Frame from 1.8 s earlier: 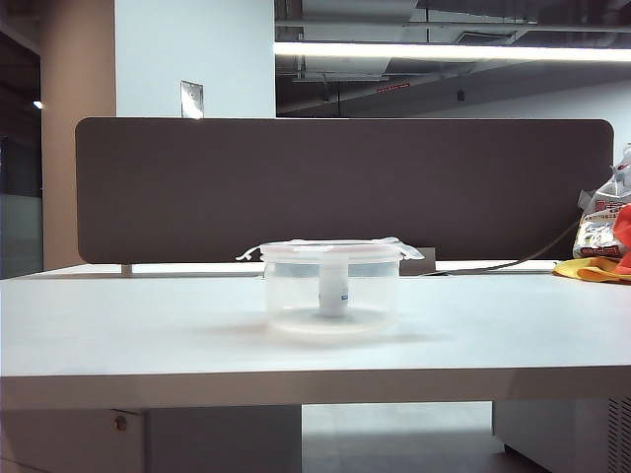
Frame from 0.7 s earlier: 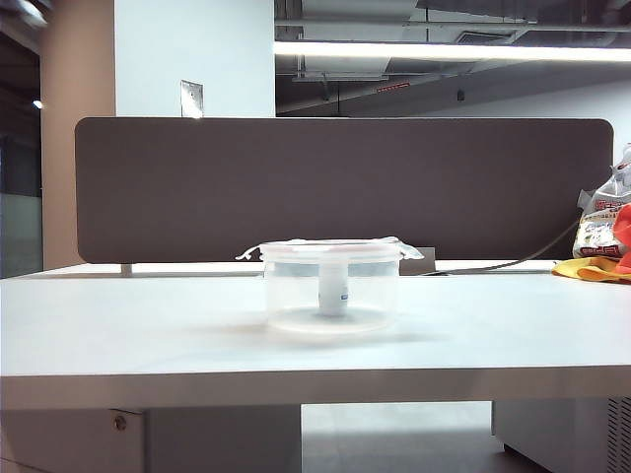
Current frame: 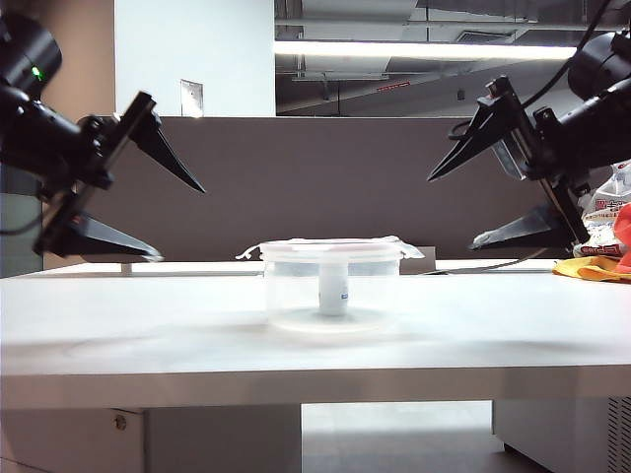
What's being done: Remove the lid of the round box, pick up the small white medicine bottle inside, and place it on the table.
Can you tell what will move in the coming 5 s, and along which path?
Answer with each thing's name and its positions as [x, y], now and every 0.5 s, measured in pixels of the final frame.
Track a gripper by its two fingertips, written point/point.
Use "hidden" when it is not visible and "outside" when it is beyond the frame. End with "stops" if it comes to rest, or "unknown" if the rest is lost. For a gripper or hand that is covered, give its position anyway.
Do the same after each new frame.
robot's left gripper: [153, 254]/[201, 192] [188, 273]/[226, 206] [228, 282]/[262, 218] [234, 281]/[257, 239] [239, 266]/[253, 240] [241, 265]/[255, 238] [248, 255]/[255, 241] [250, 252]/[254, 243] [255, 240]/[256, 237] [253, 251]/[267, 215] [249, 255]/[264, 220]
robot's right gripper: [429, 176]/[469, 244] [415, 199]/[449, 252] [393, 226]/[427, 278] [392, 221]/[421, 266] [396, 226]/[418, 261] [400, 233]/[413, 254] [401, 234]/[413, 254] [404, 239]/[410, 248] [403, 238]/[409, 247] [395, 224]/[419, 265] [395, 228]/[412, 260]

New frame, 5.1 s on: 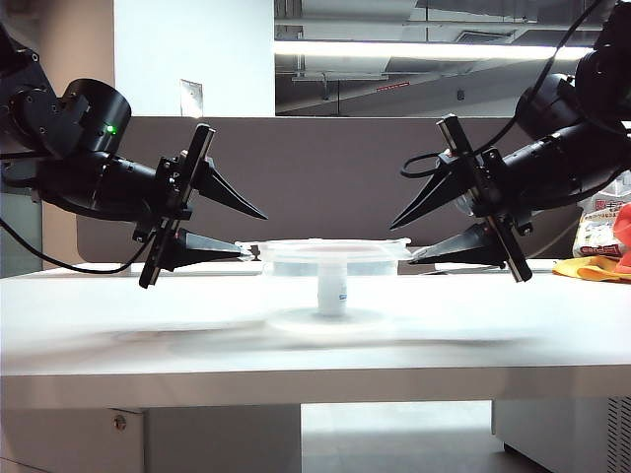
robot's left gripper: [248, 255]/[264, 220] [248, 256]/[264, 221] [248, 256]/[264, 221] [248, 258]/[264, 222] [210, 282]/[240, 228] [218, 265]/[240, 224] [224, 259]/[246, 218] [230, 261]/[250, 223] [244, 257]/[257, 233] [246, 252]/[253, 240] [246, 250]/[251, 241]
robot's right gripper: [391, 226]/[408, 259] [396, 237]/[407, 258] [400, 245]/[401, 247] [397, 240]/[398, 241] [409, 218]/[426, 251] [413, 207]/[431, 237] [415, 202]/[433, 231] [401, 218]/[418, 247] [388, 220]/[404, 247] [395, 228]/[403, 241] [399, 232]/[400, 234]

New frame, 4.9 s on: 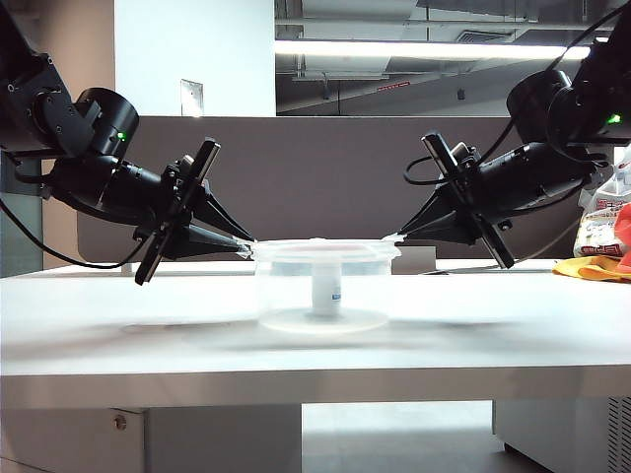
translucent round lid: [322, 246] [318, 225] [286, 208] [202, 217] [146, 237] [149, 284] [155, 314] stops
robot's left gripper: [246, 251]/[252, 241] [249, 244]/[255, 235] [251, 191]/[253, 187] [183, 191]/[185, 187] [129, 211]/[131, 207] [120, 224]/[140, 196] [122, 188]/[139, 164] [199, 89]/[204, 84] [260, 113]/[267, 108] [235, 137]/[243, 134] [240, 138]/[247, 134]
robot's right gripper: [399, 233]/[400, 234] [389, 207]/[390, 209] [375, 191]/[375, 193] [281, 175]/[282, 179] [231, 132]/[242, 167] [224, 101]/[235, 147] [236, 22]/[244, 68] [350, 17]/[354, 47] [462, 98]/[477, 113] [525, 144]/[548, 139] [442, 79]/[459, 82]

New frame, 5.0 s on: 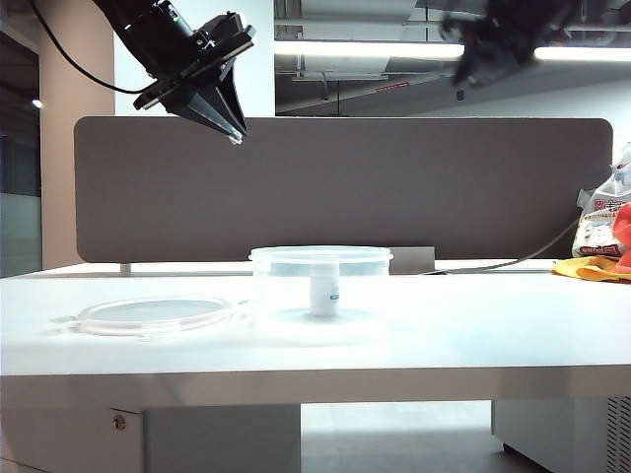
small white medicine bottle: [324, 286] [324, 286] [324, 286] [324, 286] [324, 286] [324, 286] [324, 286] [324, 285] [322, 270] [310, 217] [254, 194]
robot's left gripper: [239, 137]/[247, 133] [245, 121]/[252, 116] [296, 141]/[315, 131] [289, 231]/[338, 215] [311, 242]/[359, 233] [312, 260]/[355, 254] [309, 262]/[346, 259] [317, 260]/[337, 259] [315, 258]/[335, 257] [311, 189]/[330, 186] [249, 167]/[266, 166]
robot's right gripper: [451, 86]/[468, 88] [396, 11]/[415, 23] outside/[436, 0] outside/[442, 4] outside/[444, 6] outside/[448, 9] outside/[449, 10] outside/[449, 10] outside/[449, 10] outside/[449, 10] [434, 1]/[454, 13]

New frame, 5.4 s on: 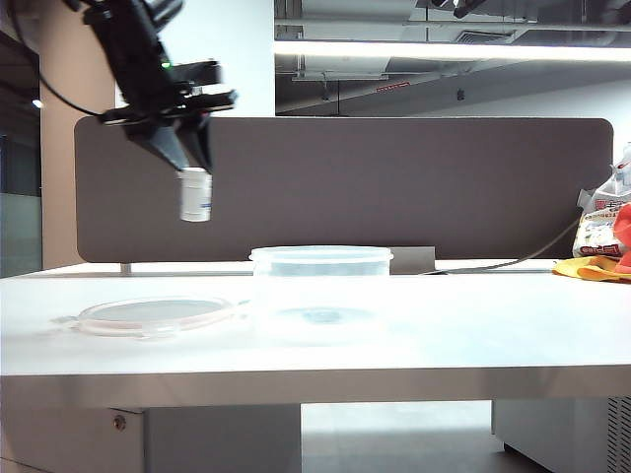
small white medicine bottle: [196, 194] [128, 213] [105, 254] [99, 278] stops
robot's left gripper: [190, 172]/[207, 171] [123, 190]/[140, 189] [93, 231]/[110, 231] [93, 256]/[111, 255] [80, 260]/[121, 258] [84, 211]/[125, 210] [75, 18]/[104, 11] outside outside outside outside
robot's right gripper: [435, 2]/[455, 14] [435, 3]/[455, 15] [435, 3]/[455, 15] [435, 3]/[455, 15] [437, 4]/[457, 16] outside/[449, 12] outside outside outside outside outside

